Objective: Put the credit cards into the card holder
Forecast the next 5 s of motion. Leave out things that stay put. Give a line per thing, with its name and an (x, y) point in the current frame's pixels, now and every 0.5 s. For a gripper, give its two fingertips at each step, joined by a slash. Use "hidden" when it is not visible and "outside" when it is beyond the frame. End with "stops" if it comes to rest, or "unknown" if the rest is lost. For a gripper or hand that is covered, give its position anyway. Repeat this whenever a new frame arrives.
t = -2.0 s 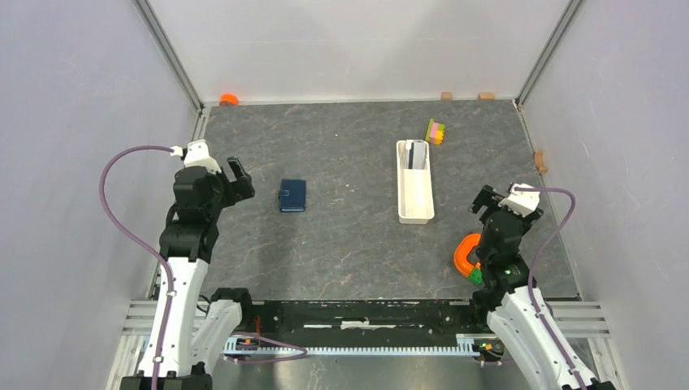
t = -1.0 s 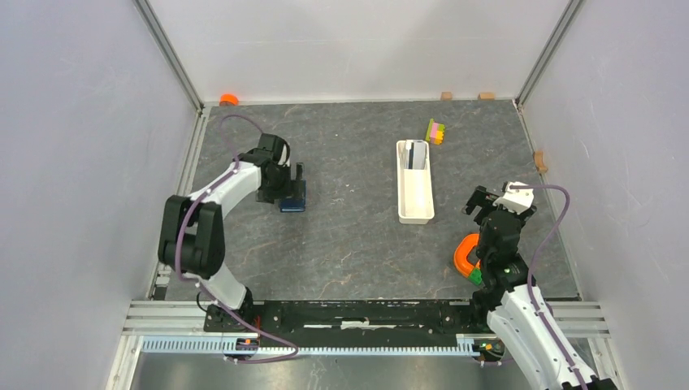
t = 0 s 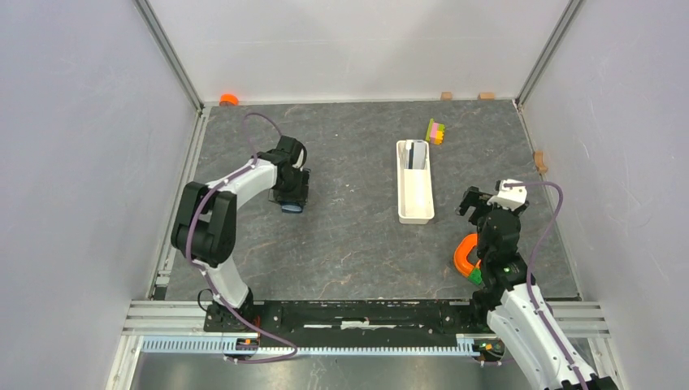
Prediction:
blue card holder: (293, 196) (327, 199) (362, 230) (364, 252) (357, 238) (351, 245) (346, 245) stops
robot's left gripper: (285, 203)/(303, 205) (319, 189)/(331, 194) (362, 245)/(357, 254) (363, 260)/(354, 269) (351, 227)/(351, 242) (318, 205)/(337, 219) (314, 225)/(335, 226) (324, 238)/(339, 237) (330, 238)/(340, 238) (333, 237)/(337, 237) (335, 238)/(339, 237)
robot's right gripper: (467, 192)/(499, 200) (409, 201)/(430, 182) (389, 235)/(385, 191) (380, 248)/(372, 227) (366, 218)/(366, 218) (359, 230)/(359, 230) (347, 220)/(360, 206) (350, 241)/(354, 231) (348, 245)/(352, 234) (345, 249)/(348, 239) (348, 247)/(349, 245)

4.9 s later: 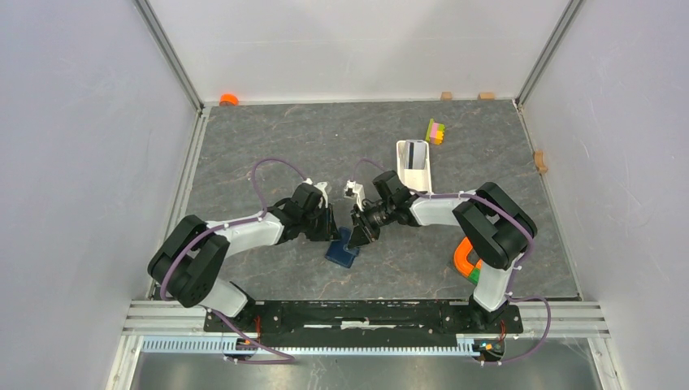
robot's left gripper: (335, 237)/(339, 237) (336, 238)/(339, 238) (337, 237)/(340, 237) (320, 228)/(335, 229) (310, 237)/(331, 238) (309, 237)/(331, 238) (322, 239)/(343, 241) (330, 238)/(350, 240) (335, 243)/(352, 245) (336, 246)/(350, 247) (330, 250)/(343, 251)
robot's right gripper: (348, 247)/(349, 245) (348, 246)/(348, 246) (350, 262)/(350, 262) (355, 251)/(368, 235) (343, 249)/(363, 238) (352, 241)/(354, 240) (354, 231)/(355, 230) stops

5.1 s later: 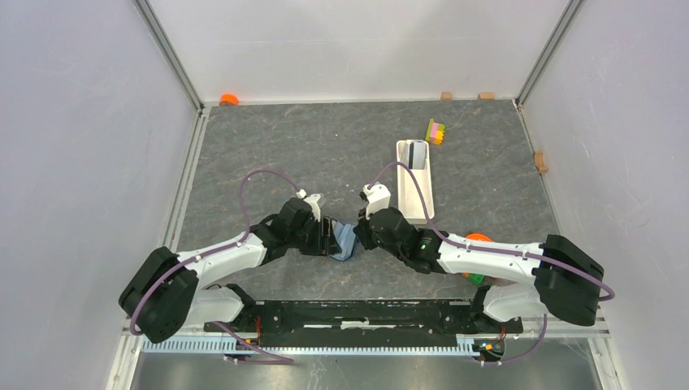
blue card holder: (342, 240) (342, 240) (344, 242) (347, 244) (347, 246) (346, 248) (345, 250) stops
robot's left gripper: (327, 249)/(340, 250) (309, 247)/(324, 247) (300, 239)/(318, 238) (321, 229)/(342, 231) (335, 236)/(351, 241) (334, 246)/(334, 246) (330, 251)/(330, 251) (329, 251)/(329, 251) (327, 255)/(327, 255) stops
robot's right gripper: (356, 228)/(357, 227) (363, 232)/(364, 231) (368, 222)/(390, 213) (381, 181)/(408, 171) (389, 194)/(415, 184) (378, 219)/(399, 208) (364, 253)/(384, 242) (353, 264)/(371, 257) (356, 240)/(374, 235) (372, 250)/(379, 248) (370, 240)/(370, 240)

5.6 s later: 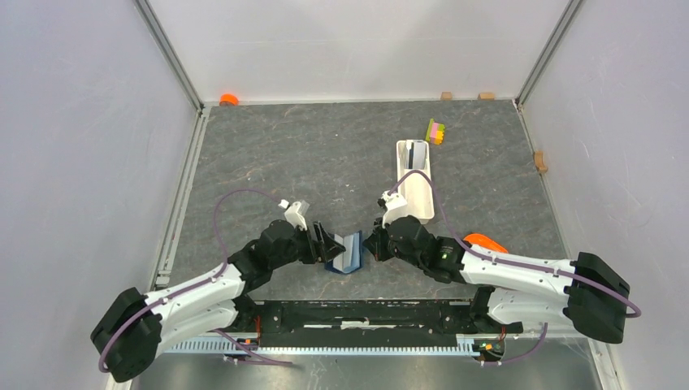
robot's left gripper: (329, 248)/(344, 248) (330, 253)/(350, 254) (331, 256)/(350, 257) (334, 254)/(353, 255) (331, 258)/(350, 259) (335, 258)/(354, 260) (332, 257)/(351, 258) (323, 255)/(342, 256) (313, 257)/(332, 255) (314, 258)/(325, 256) (313, 260)/(319, 258)
robot's right gripper: (365, 241)/(365, 241) (363, 241)/(363, 241) (363, 242)/(363, 242) (363, 242)/(363, 242) (363, 243)/(363, 243) (363, 243)/(363, 243) (363, 243)/(363, 243) (365, 244)/(365, 244) (367, 245)/(367, 245) (373, 249)/(373, 249) (374, 251)/(374, 251)

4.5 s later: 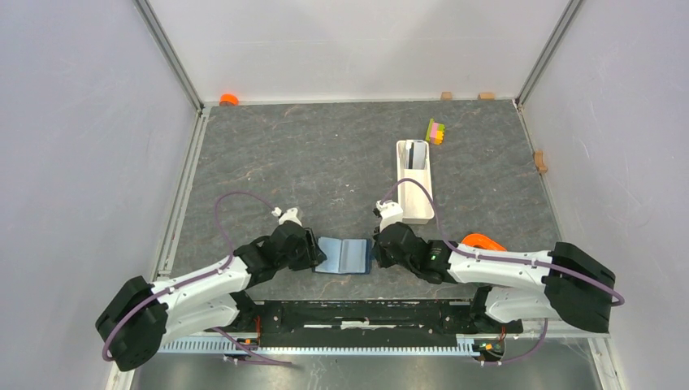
robot's left gripper: (314, 258)/(325, 256) (313, 260)/(319, 259) (306, 260)/(316, 258) (335, 241)/(345, 241) (333, 256)/(344, 256) (339, 255)/(350, 256) (333, 259)/(347, 262) stops
robot's right gripper: (373, 250)/(373, 250) (374, 251)/(374, 251) (375, 252)/(375, 252) (375, 252)/(375, 252) (376, 252)/(376, 252) (376, 249)/(386, 245) (403, 183)/(433, 175) (411, 167)/(432, 149) (414, 150)/(426, 127) (414, 152)/(421, 134) (418, 137)/(420, 129)

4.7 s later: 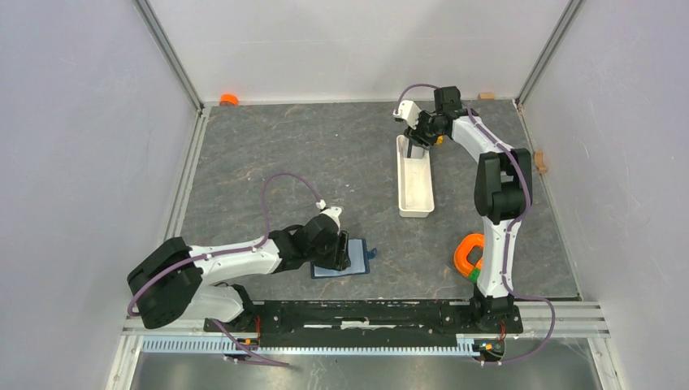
white rectangular tray: (415, 176) (415, 174) (415, 173) (416, 172) (416, 171) (416, 171) (416, 171) (412, 175) (405, 185) (395, 191) (390, 193)
stack of grey credit cards: (415, 145) (415, 143) (415, 140) (416, 137) (417, 141) (417, 144) (416, 144) (413, 148) (386, 161) (365, 177) (356, 186)
robot's left gripper: (336, 260)/(349, 263) (336, 260)/(349, 263) (336, 260)/(350, 263) (336, 260)/(350, 263) (336, 260)/(350, 263) (336, 260)/(350, 263) (336, 260)/(351, 263) (335, 259)/(350, 263) (333, 260)/(348, 263) (335, 256)/(351, 259) (323, 217)/(349, 216)
robot's right gripper: (416, 144)/(420, 133) (418, 136)/(420, 129) (420, 135)/(423, 128) (423, 133)/(426, 126) (425, 130)/(429, 122) (429, 123)/(429, 122) (429, 132)/(439, 123) (420, 161)/(432, 157) (407, 166)/(409, 164) (369, 181)/(372, 172) (375, 157)/(394, 139)

